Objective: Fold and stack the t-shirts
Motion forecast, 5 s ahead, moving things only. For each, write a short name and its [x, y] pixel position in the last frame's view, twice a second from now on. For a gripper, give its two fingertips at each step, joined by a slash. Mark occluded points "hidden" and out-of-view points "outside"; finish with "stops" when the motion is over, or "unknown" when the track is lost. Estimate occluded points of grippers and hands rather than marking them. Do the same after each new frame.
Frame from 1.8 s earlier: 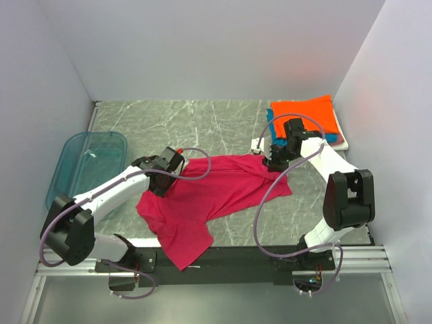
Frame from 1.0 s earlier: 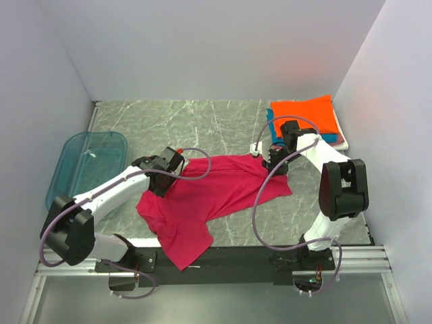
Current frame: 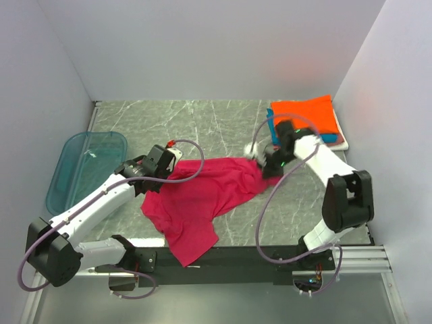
crimson t-shirt: [200, 198] [201, 199] [202, 200] [202, 200] [202, 200] [203, 199] [191, 165] [188, 170] [214, 204] [207, 198] [200, 171]
robot's left gripper: [153, 182]/[153, 182] [154, 183]/[154, 183] [154, 184]/[154, 184] [155, 184]/[155, 184] [155, 184]/[155, 184] [153, 179]/[153, 179] [59, 129]/[59, 129] outside [130, 102]/[130, 102] [148, 129]/[148, 129] [140, 118]/[140, 118]
robot's right gripper: [263, 180]/[263, 180] [272, 169]/[272, 169] [267, 196]/[267, 196] [267, 196]/[267, 193] [267, 191]/[267, 191] [269, 173]/[269, 173] [313, 97]/[313, 97] [391, 105]/[391, 105] [303, 118]/[303, 118] [266, 134]/[266, 134] [267, 125]/[267, 125]

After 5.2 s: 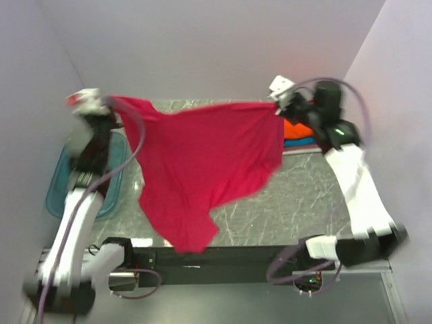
crimson t-shirt: [198, 160] [199, 161] [205, 174] [211, 187] [208, 181] [204, 179] [203, 178] [202, 177] stops
robot's left gripper: [112, 97]/[112, 97] [7, 124]/[7, 124] [125, 110]/[125, 110] [154, 132]/[154, 132] [137, 119]/[137, 119] [140, 107]/[140, 107] [143, 118]/[143, 118] [133, 111]/[133, 111] [135, 108]/[135, 108] [137, 111]/[137, 111] [137, 117]/[137, 117]
robot's right gripper: [279, 104]/[279, 104] [373, 101]/[373, 101] [287, 124]/[287, 124] [277, 134]/[277, 134] [273, 122]/[273, 122] [265, 117]/[265, 117] [262, 115]/[262, 115] [262, 121]/[262, 121] [259, 112]/[259, 112] [258, 119]/[258, 119] [259, 118]/[259, 118]

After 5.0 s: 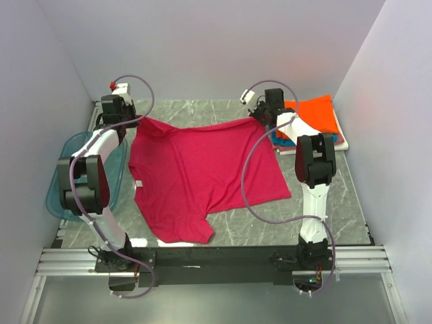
robot's left gripper: [137, 117]/[137, 117] [136, 120]/[136, 120] [139, 133]/[139, 133] [137, 135]/[137, 135] [138, 139]/[138, 139] [138, 140]/[138, 140] [140, 147]/[140, 147] [140, 151]/[140, 151] [138, 151]/[138, 151] [138, 151]/[138, 151] [140, 158]/[140, 158]
robot's right gripper: [259, 118]/[259, 118] [262, 116]/[262, 116] [263, 116]/[263, 116] [263, 116]/[263, 116] [263, 125]/[263, 125] [264, 124]/[264, 124] [264, 125]/[264, 125] [264, 127]/[264, 127] [265, 128]/[265, 128] [264, 129]/[267, 124] [258, 135]/[263, 125]

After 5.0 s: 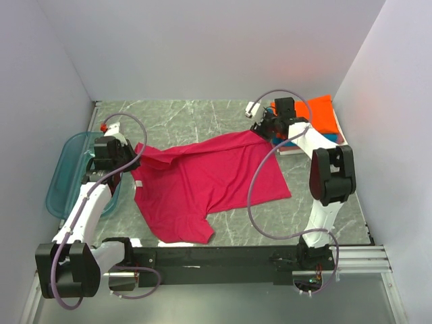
robot's left gripper: [140, 158]/[140, 158] [140, 162]/[140, 162] [145, 166]/[145, 166] [147, 171]/[147, 171] [142, 173]/[151, 168] [124, 168]/[137, 161] [122, 169]/[135, 161] [122, 169]/[135, 162] [122, 169]/[135, 162] [124, 169]/[137, 161] [133, 161]/[144, 153]
robot's right gripper: [258, 135]/[263, 125] [223, 166]/[223, 155] [214, 178]/[214, 166] [211, 179]/[211, 168] [193, 180]/[195, 170] [176, 181]/[182, 172] [177, 177]/[181, 171] [179, 175]/[179, 175] [177, 173]/[177, 173] [180, 175]/[182, 173] [210, 163]/[213, 156]

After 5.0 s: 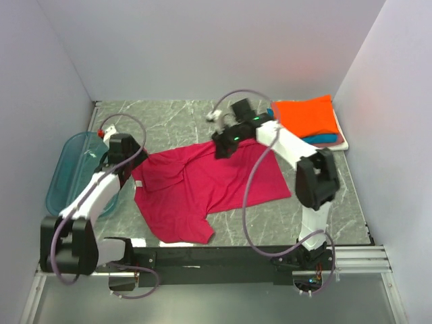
robot's left gripper: [134, 160]/[144, 152] [136, 150]/[145, 143] [140, 150]/[143, 147] [136, 151]/[136, 151] [131, 149]/[131, 149] [128, 153]/[129, 152] [125, 153]/[131, 146] [127, 151]/[130, 149] [126, 143]/[126, 143] [123, 137]/[124, 136] [114, 140]/[126, 130]
robot's right gripper: [214, 159]/[217, 152] [219, 159]/[222, 152] [220, 159]/[223, 152] [224, 156]/[228, 149] [245, 148]/[250, 142] [247, 145]/[253, 139] [247, 143]/[253, 137] [249, 142]/[255, 137] [250, 142]/[256, 137] stops

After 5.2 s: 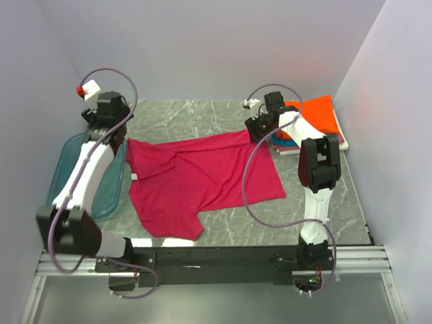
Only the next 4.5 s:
crimson t-shirt: [198, 178] [198, 178] [198, 178] [202, 175] [205, 171] stops
robot's left gripper: [106, 122]/[122, 111] [138, 158]/[156, 151] [124, 172]/[143, 163] [108, 175]/[127, 166] [109, 177]/[128, 168] [136, 179]/[151, 171] [175, 191]/[181, 187] [185, 180]/[190, 175] [187, 181]/[191, 176] [189, 179]/[189, 179]
robot's right gripper: [251, 142]/[258, 137] [253, 172]/[254, 159] [209, 236]/[199, 222] [179, 240]/[174, 229] [176, 207]/[176, 207] [193, 168]/[197, 158] [214, 172]/[216, 162] [230, 170]/[233, 161] stops

